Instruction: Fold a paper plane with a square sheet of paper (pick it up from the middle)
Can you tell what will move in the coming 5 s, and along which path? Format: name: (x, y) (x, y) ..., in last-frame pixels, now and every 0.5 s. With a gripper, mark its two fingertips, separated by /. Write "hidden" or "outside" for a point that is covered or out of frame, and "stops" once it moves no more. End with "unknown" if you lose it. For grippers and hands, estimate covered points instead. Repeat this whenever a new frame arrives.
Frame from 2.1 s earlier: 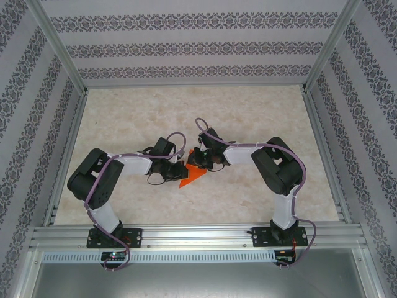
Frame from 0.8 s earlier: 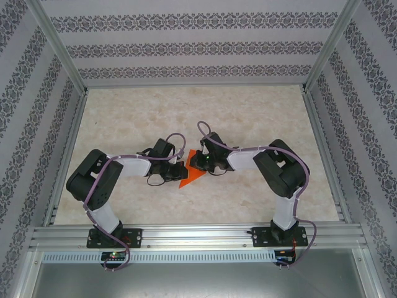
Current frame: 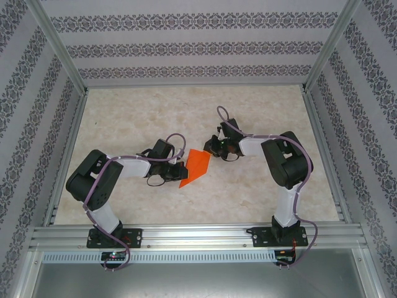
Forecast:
robot's left gripper: (187, 178)/(187, 178) (187, 178)/(187, 178) (187, 178)/(187, 178) (185, 179)/(186, 179) (194, 171)/(194, 170) (193, 173)/(193, 173) (188, 176)/(188, 176) (183, 182)/(183, 181) (178, 187)/(179, 186) (181, 184)/(184, 183) (181, 187)/(184, 185)
robot's right gripper: (204, 150)/(206, 151) (209, 140)/(211, 141) (191, 160)/(193, 160) (193, 162)/(194, 163) stops

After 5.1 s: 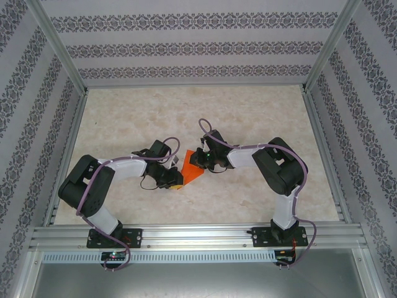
robot's left gripper: (180, 186)/(183, 185) (179, 187)/(181, 186) (177, 188)/(179, 188) (179, 181)/(182, 180) (184, 182)/(187, 180) (183, 182)/(185, 181) (183, 182)/(184, 181) (182, 182)/(184, 182) (182, 182)/(184, 182) (181, 175)/(186, 174) (175, 168)/(183, 166)
robot's right gripper: (190, 163)/(192, 163) (190, 163)/(192, 163) (190, 163)/(192, 164) (190, 163)/(192, 164) (190, 163)/(192, 163) (190, 162)/(192, 163) (185, 166)/(185, 166) (195, 157)/(196, 158) (205, 147)/(207, 148) (204, 143)/(210, 146) (204, 161)/(212, 166)

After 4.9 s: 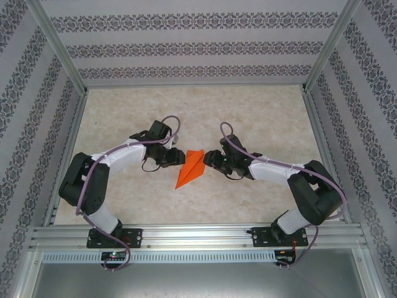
robot's left gripper: (176, 164)/(184, 163) (175, 170)/(183, 168) (176, 172)/(183, 171) stops
robot's right gripper: (205, 161)/(213, 165) (203, 162)/(211, 167) (202, 165)/(210, 170) (200, 168)/(207, 173) (198, 168)/(205, 172) (197, 169)/(204, 173) (198, 169)/(203, 173) (197, 169)/(203, 173) (196, 168)/(202, 172) (190, 162)/(197, 166) (186, 160)/(191, 163)

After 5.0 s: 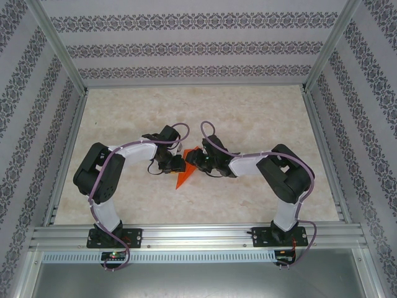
orange folded paper: (188, 165) (189, 164) (192, 163) (204, 157) (205, 168) (200, 176) (196, 179) stops
robot's left gripper: (178, 173)/(184, 172) (181, 175)/(187, 175) (179, 169)/(186, 168) (165, 163)/(173, 161) (148, 162)/(158, 158) (129, 169)/(140, 161) (135, 168)/(147, 160) (166, 178)/(178, 173) (172, 179)/(185, 175) (177, 182)/(189, 178) (181, 184)/(191, 178)
robot's right gripper: (186, 160)/(191, 163) (187, 162)/(189, 163) (190, 160)/(191, 161) (202, 155)/(203, 155) (215, 159)/(216, 158) (195, 176)/(201, 174) (185, 161)/(200, 161) (201, 175)/(204, 175) (201, 180)/(202, 181) stops

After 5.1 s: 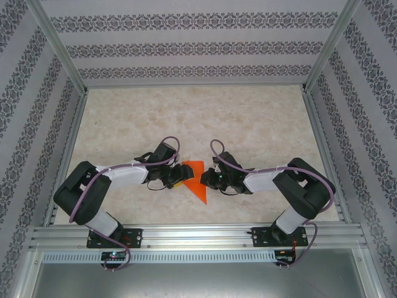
orange folded paper: (195, 178) (195, 178) (195, 178) (194, 175) (191, 172) (191, 172) (191, 172) (191, 172) (191, 173) (190, 173) (189, 170)
robot's left gripper: (182, 183)/(192, 178) (188, 179)/(195, 174) (191, 179)/(193, 177) (189, 174)/(189, 174) (187, 172)/(187, 172) (187, 171)/(188, 171) (187, 172)/(187, 172) (187, 172)/(187, 172) (187, 172)/(187, 172) (183, 174)/(187, 172) (168, 165)/(179, 159)
robot's right gripper: (200, 182)/(201, 182) (200, 182)/(201, 182) (199, 181)/(201, 182) (204, 172)/(211, 174) (191, 189)/(199, 184) (187, 187)/(194, 181) (190, 186)/(194, 182) (191, 185)/(195, 182) (192, 184)/(193, 183) (192, 183)/(193, 183) (189, 181)/(189, 181)

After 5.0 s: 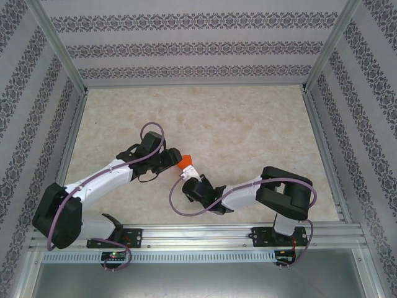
robot's left gripper: (168, 165)/(179, 159) (165, 167)/(176, 161) (168, 170)/(179, 164) (179, 170)/(189, 164) (186, 165)/(195, 160) (188, 167)/(197, 162) (189, 163)/(198, 157) (189, 167)/(198, 161) stops
robot's right gripper: (189, 181)/(189, 181) (189, 179)/(189, 179) (190, 175)/(190, 175) (190, 174)/(190, 174) (190, 174)/(190, 175) (189, 174)/(190, 175) (190, 175)/(190, 175) (190, 174)/(192, 175) (195, 177)/(197, 177) (196, 180)/(197, 180) (193, 179)/(196, 180)

